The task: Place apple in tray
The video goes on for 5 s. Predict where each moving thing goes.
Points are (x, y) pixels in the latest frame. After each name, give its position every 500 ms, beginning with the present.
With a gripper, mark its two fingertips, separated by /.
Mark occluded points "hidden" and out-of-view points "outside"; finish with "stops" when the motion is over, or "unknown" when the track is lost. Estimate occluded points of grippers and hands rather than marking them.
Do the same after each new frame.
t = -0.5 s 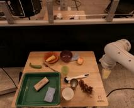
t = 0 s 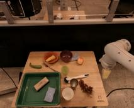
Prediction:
robot's right gripper: (105, 78)/(101, 63) (105, 78)/(101, 63) (105, 78)/(101, 63) (101, 77)/(96, 62) (97, 75)/(92, 61) (96, 75)/(90, 61) (95, 74)/(88, 60) (93, 72)/(86, 60) (91, 71)/(85, 58) (91, 70)/(84, 58) (89, 69)/(82, 57)

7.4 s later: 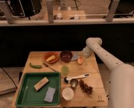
red and yellow apple: (80, 61) (80, 61) (81, 62) (81, 62) (81, 62) (80, 61) (79, 61) (78, 61) (77, 60) (76, 60) (75, 60)
robot's right gripper: (86, 65)/(79, 56) (85, 65)/(80, 57) (86, 66)/(79, 56) (86, 65)/(78, 56) (87, 64)/(77, 58) (88, 63)/(76, 60) (87, 64)/(77, 62) (83, 63)/(81, 63) (83, 63)/(82, 63) (83, 61)/(82, 61) (82, 60)/(81, 60)

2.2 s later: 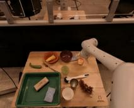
red and yellow apple: (81, 62) (80, 61) (79, 61) (78, 61) (77, 60) (76, 60) (75, 60) (74, 59) (73, 59) (72, 59) (71, 59)
robot's right gripper: (88, 64)/(77, 59) (88, 63)/(76, 61) (85, 64)/(79, 63) (82, 63)/(82, 63) (83, 62)/(82, 62) (83, 62)/(83, 62) (82, 61)/(81, 60) (79, 60)/(79, 59) (78, 60)/(77, 60) (75, 60)/(74, 60) (72, 60)/(70, 60)

